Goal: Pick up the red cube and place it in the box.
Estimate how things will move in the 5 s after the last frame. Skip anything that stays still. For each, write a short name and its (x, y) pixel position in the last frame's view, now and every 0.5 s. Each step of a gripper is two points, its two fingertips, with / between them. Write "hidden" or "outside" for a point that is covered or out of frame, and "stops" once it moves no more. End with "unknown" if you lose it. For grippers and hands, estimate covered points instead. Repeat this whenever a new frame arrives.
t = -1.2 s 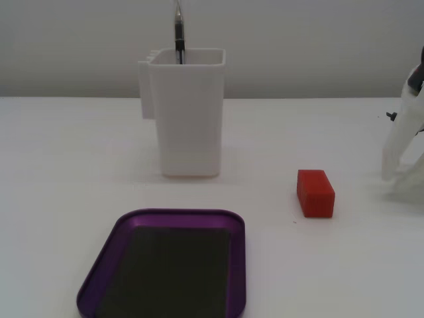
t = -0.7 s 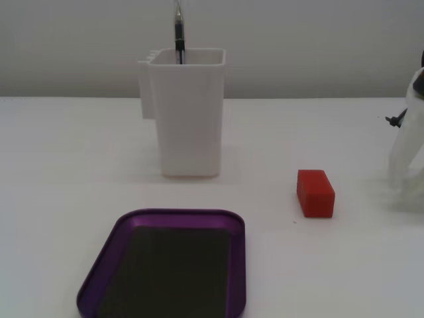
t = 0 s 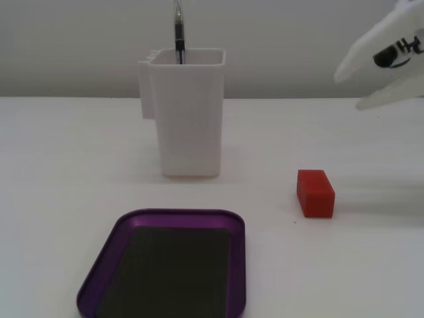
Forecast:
red cube: (315, 193) (315, 193) (315, 193) (334, 171) (366, 133) (332, 151) (255, 206) (195, 252) (203, 259) (207, 262) (207, 262)
white robot gripper: (337, 81)/(357, 107) (287, 133)/(353, 152) (261, 183)/(339, 189) (286, 174)/(354, 177) (332, 140)/(384, 141) (304, 158)/(351, 161) (228, 212)/(275, 219) (168, 252)/(220, 260) (169, 236)/(246, 240) (204, 205)/(286, 213) (262, 166)/(335, 182)

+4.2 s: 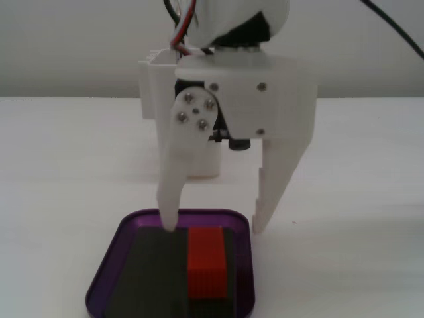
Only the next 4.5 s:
white robot gripper: (170, 229)/(257, 232) (227, 189)/(306, 201) (285, 150)/(355, 170) (343, 110)/(403, 139) (328, 132)/(378, 172) (339, 146)/(376, 180) (355, 160)/(381, 182) (368, 170)/(384, 184) stops

